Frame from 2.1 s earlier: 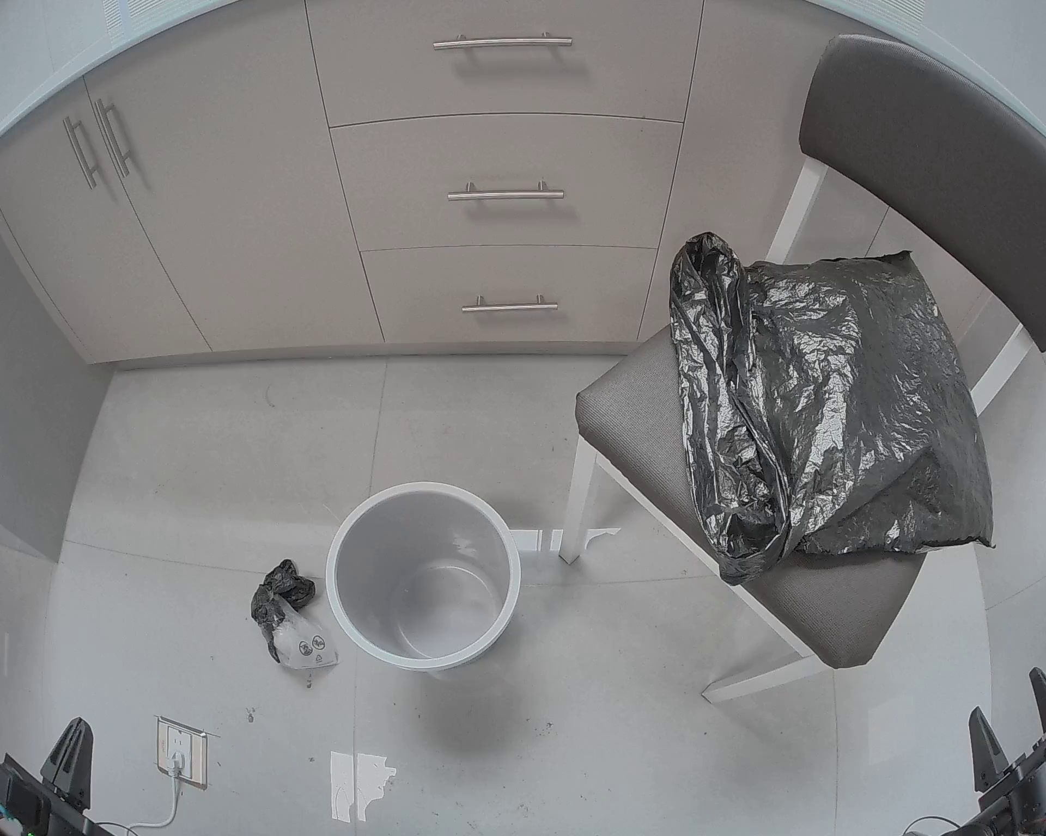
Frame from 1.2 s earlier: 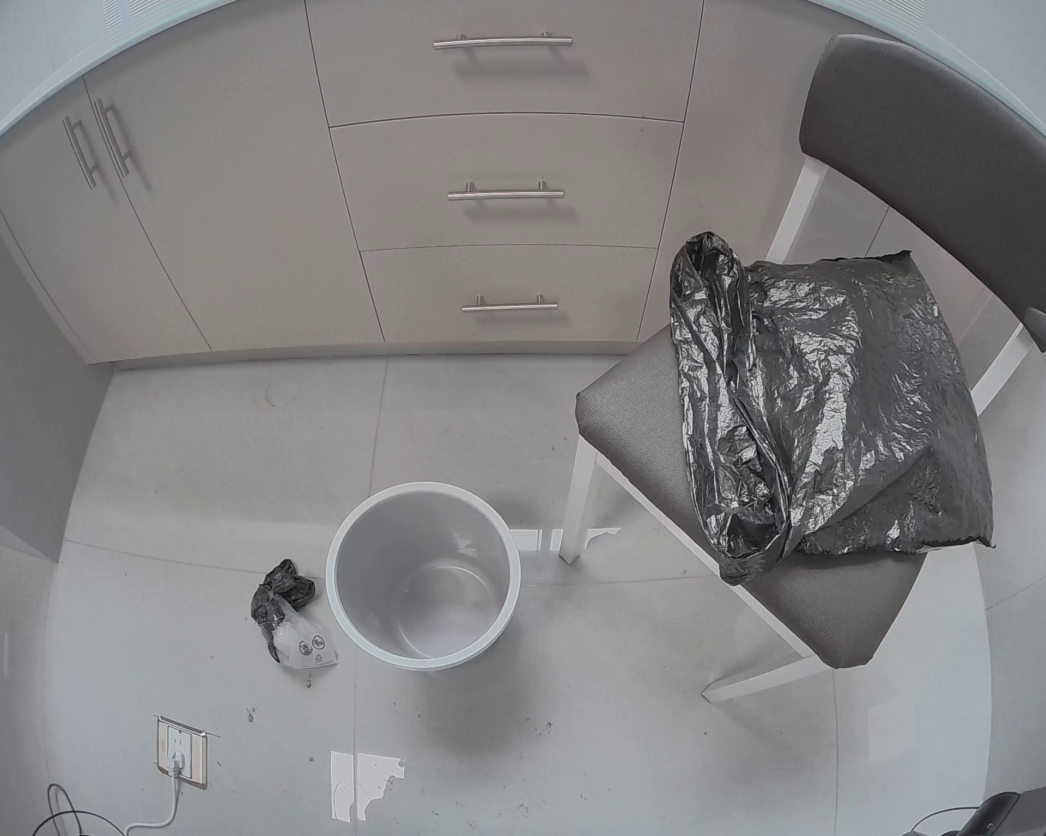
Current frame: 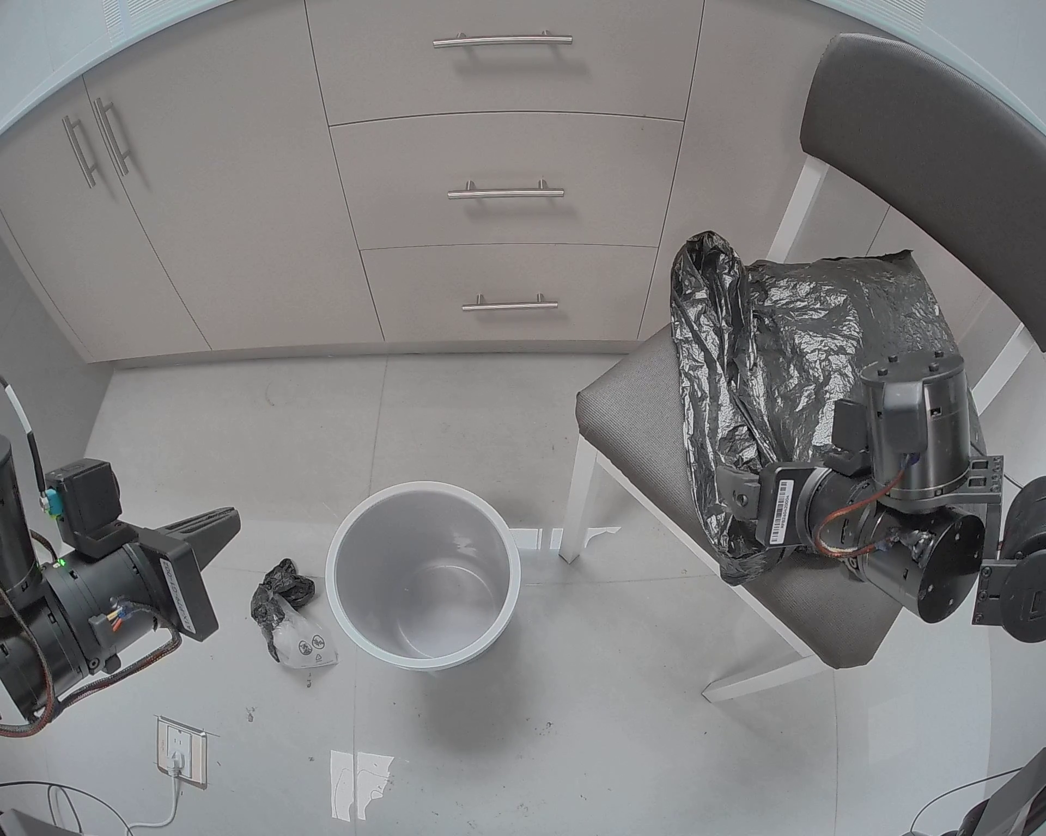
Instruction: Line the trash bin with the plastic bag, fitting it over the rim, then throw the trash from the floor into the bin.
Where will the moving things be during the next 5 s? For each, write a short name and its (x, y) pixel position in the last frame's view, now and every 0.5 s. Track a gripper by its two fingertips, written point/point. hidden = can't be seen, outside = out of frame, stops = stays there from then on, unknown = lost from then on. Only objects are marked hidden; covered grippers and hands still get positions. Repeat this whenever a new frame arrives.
robot's right gripper: (725, 464)/(824, 463) (750, 489)/(844, 486) (751, 491)/(844, 488) (750, 469)/(845, 466) (706, 526)/(802, 502) (691, 511)/(785, 493) (716, 498)/(804, 487) (730, 502)/(817, 492) (755, 487)/(813, 483) (783, 485)/(786, 485) (766, 468)/(769, 469)

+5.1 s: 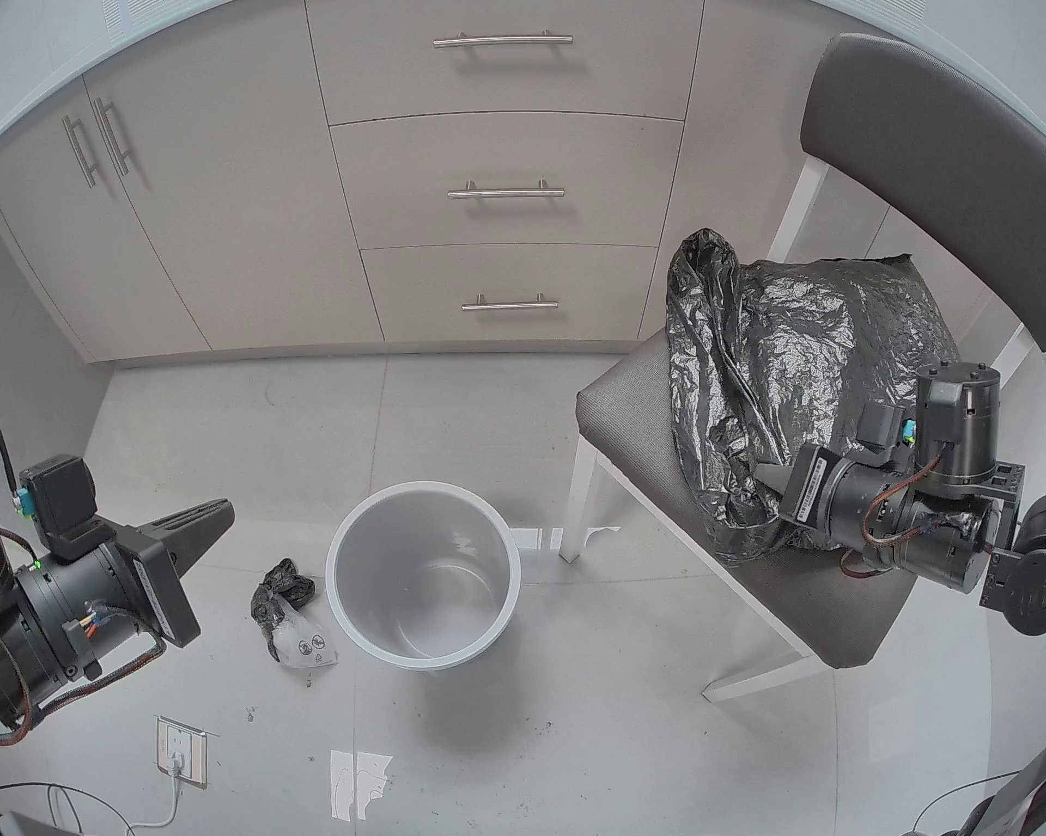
black plastic bag: (819, 400) (792, 435) (773, 465) (788, 488) (834, 507) (856, 508) (866, 518) (876, 537) (886, 549) (887, 561) (883, 575)
robot's left gripper: (226, 510)/(230, 511) (257, 524)/(260, 524) (341, 573)/(343, 573) (414, 495)/(416, 494) (424, 536)/(491, 515) (469, 542)/(558, 532) (532, 542)/(624, 535) (570, 543)/(665, 538) (618, 565)/(716, 565) (638, 584)/(740, 574) (691, 589)/(715, 586)
robot's right gripper: (760, 464)/(763, 465) (751, 467)/(752, 470) (797, 467)/(796, 470) (862, 387)/(860, 391) (947, 358)/(942, 362) (1019, 294)/(1012, 299) outside outside outside outside outside

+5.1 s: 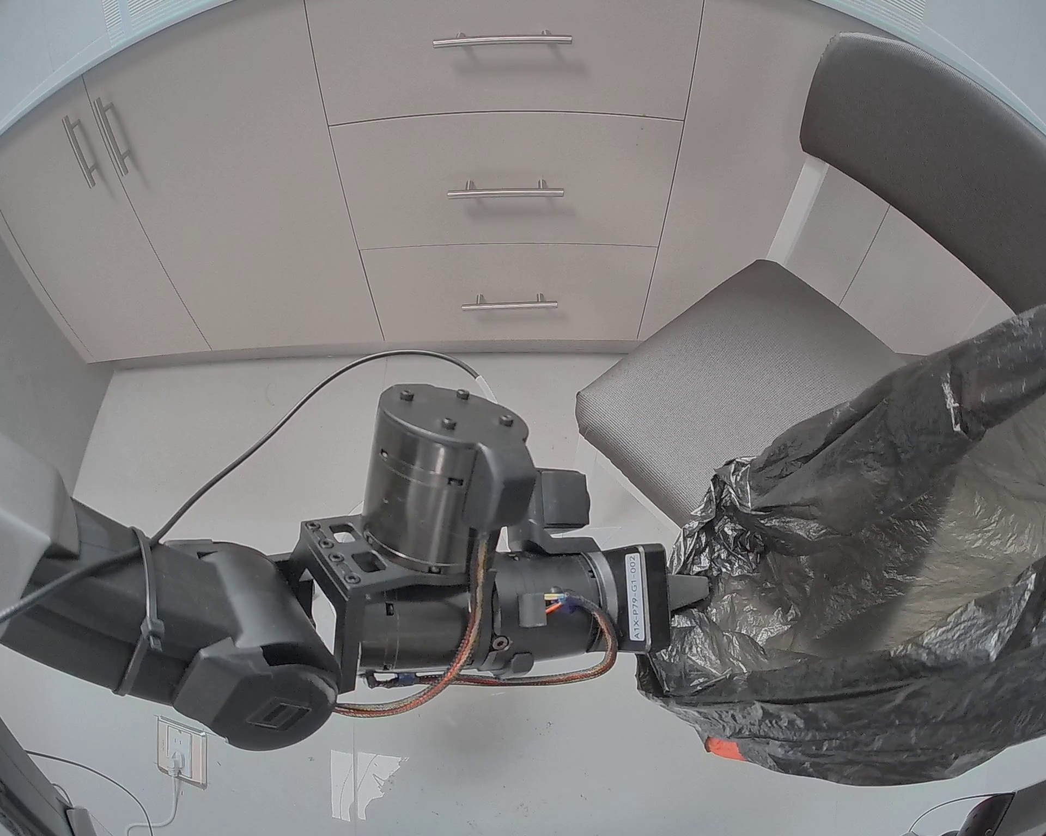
black plastic bag: (883, 578) (870, 570) (796, 536) (664, 493) (570, 556) (488, 615) (453, 654) (437, 668) (439, 645) (441, 621) (442, 606)
robot's left gripper: (700, 588)/(706, 587) (684, 579)/(688, 579) (578, 500)/(583, 498) (374, 474)/(377, 472) (249, 521)/(250, 519) (187, 572)/(187, 571) (199, 618)/(200, 618) (210, 630)/(210, 630) (243, 573)/(245, 572) (283, 558)/(286, 556) (272, 572)/(274, 571)
robot's right gripper: outside outside outside (938, 333)/(932, 336) (885, 412)/(878, 415) (781, 654)/(775, 652) outside (641, 808)/(640, 803) (515, 601)/(518, 600) (485, 509)/(488, 510) (406, 505)/(410, 506)

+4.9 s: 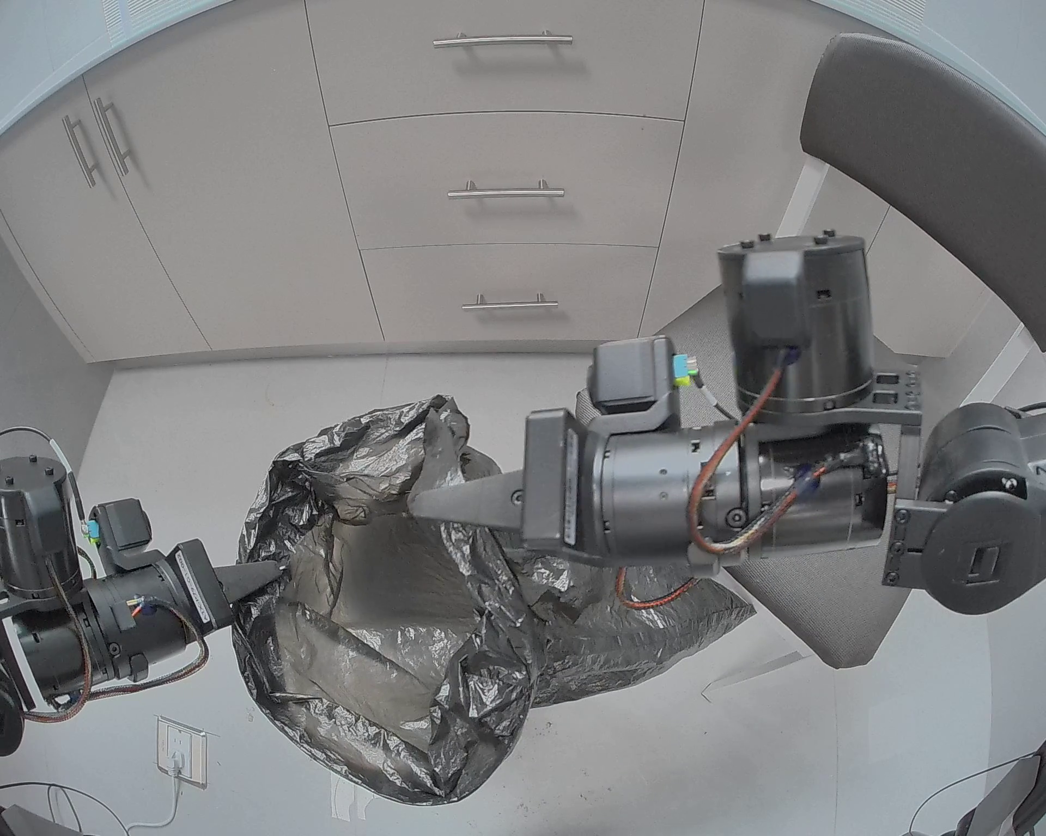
black plastic bag: (443, 603) (440, 622) (426, 629) (417, 637) (401, 656) (404, 651) (433, 607) (435, 587) (442, 570) (450, 562) (451, 563)
robot's left gripper: (274, 570)/(276, 569) (263, 580)/(265, 578) (256, 579)/(258, 577) (232, 593)/(234, 592) (211, 617)/(214, 616) (228, 607)/(231, 605) (254, 566)/(256, 565) (268, 551)/(271, 550) (281, 520)/(284, 519) (301, 509)/(303, 508) (315, 522)/(318, 521)
robot's right gripper: (417, 498)/(421, 500) (336, 540)/(341, 541) (343, 548)/(347, 548) (307, 575)/(312, 575) (271, 643)/(277, 641) (301, 613)/(306, 613) (343, 519)/(347, 518) (382, 490)/(387, 489) (405, 465)/(409, 465) (434, 471)/(438, 471) (438, 484)/(442, 484)

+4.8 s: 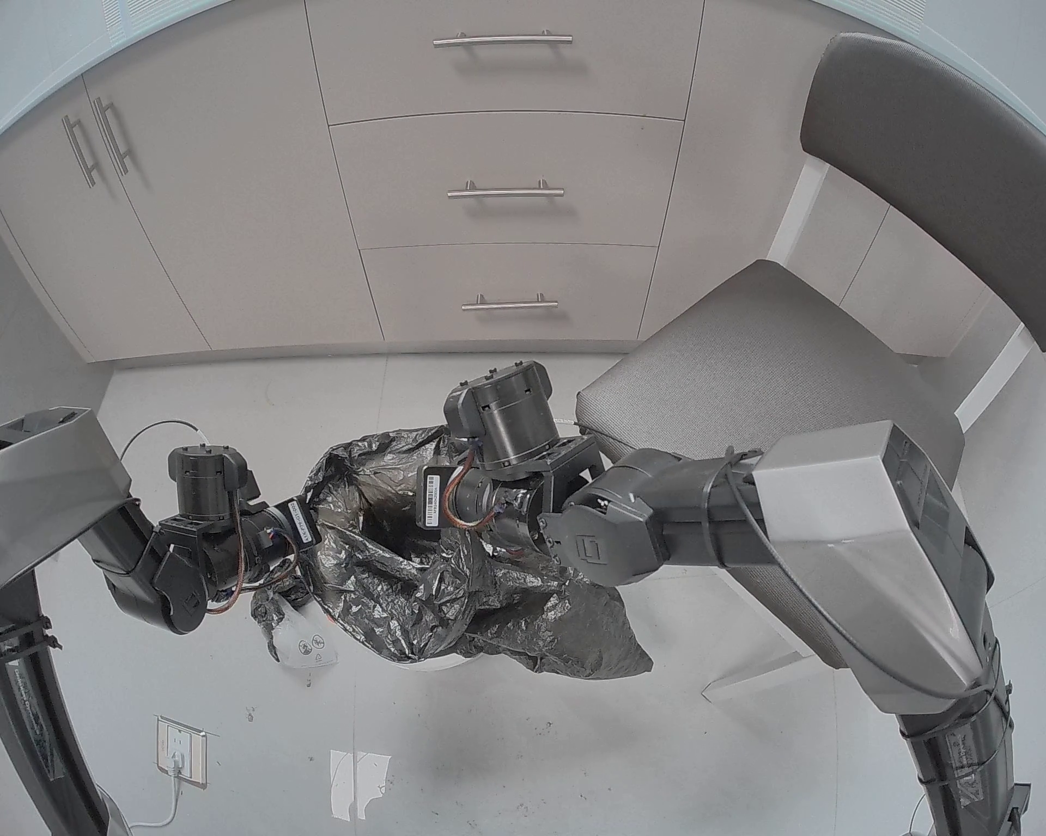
robot's left gripper: (311, 517)/(313, 515) (320, 534)/(322, 533) (316, 551)/(318, 550) (317, 564)/(320, 564) (296, 571)/(345, 560) (283, 561)/(346, 547) (301, 550)/(365, 537) (325, 563)/(389, 552) (317, 575)/(384, 582) (302, 596)/(372, 609) (294, 573)/(364, 588)
robot's right gripper: (438, 480)/(442, 480) (445, 498)/(448, 498) (446, 513)/(449, 513) (445, 521)/(449, 521) (447, 521)/(450, 521) (448, 519)/(452, 519) (449, 519)/(453, 519) (451, 522)/(454, 522) (459, 526)/(462, 525) stops

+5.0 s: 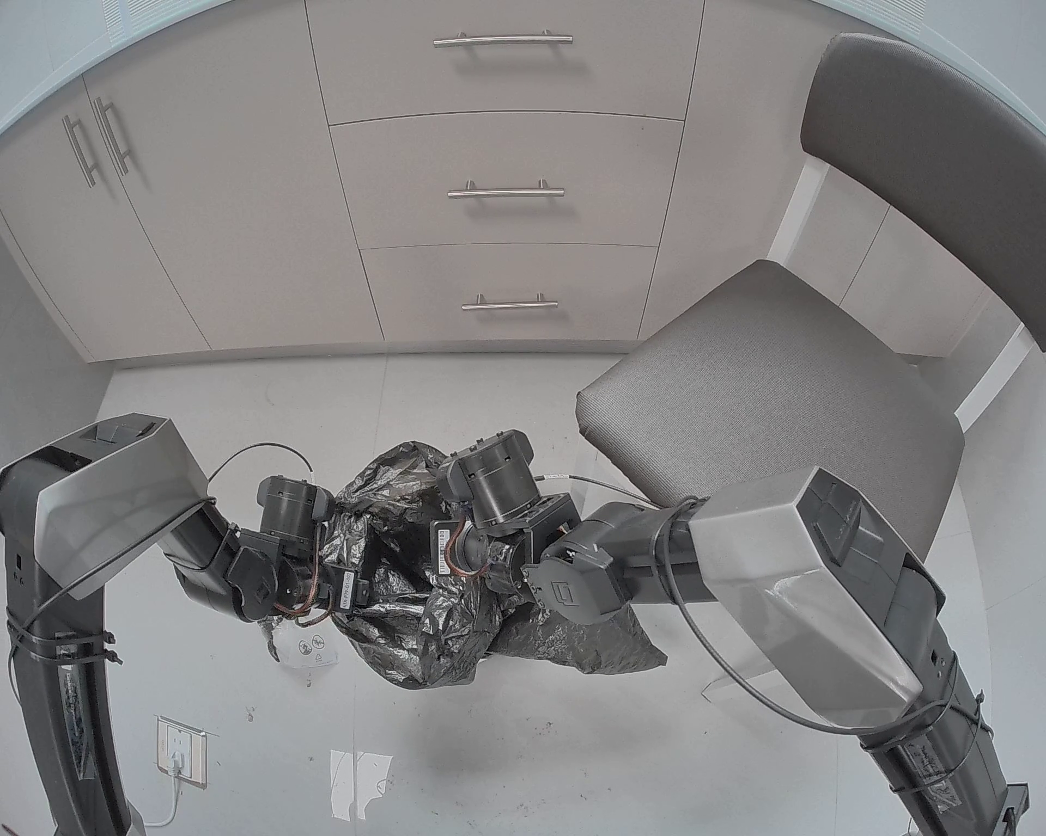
black plastic bag: (464, 576) (459, 578) (454, 578) (447, 578) (439, 578) (432, 577) (427, 574) stops
robot's left gripper: (294, 573)/(364, 588) (287, 561)/(357, 576) (285, 558)/(355, 578) (263, 562)/(333, 586) (244, 567)/(313, 593) (255, 557)/(328, 578) (255, 583)/(333, 607) (322, 585)/(398, 618) (387, 594)/(462, 644) (395, 608)/(469, 654) (404, 592)/(478, 636)
robot's right gripper: (459, 530)/(463, 530) (460, 534)/(463, 533) (463, 533)/(466, 533) (461, 533)/(465, 533) (460, 532)/(463, 532) (452, 534)/(455, 534) (449, 528)/(453, 528) (452, 514)/(455, 514) (450, 503)/(453, 503) stops

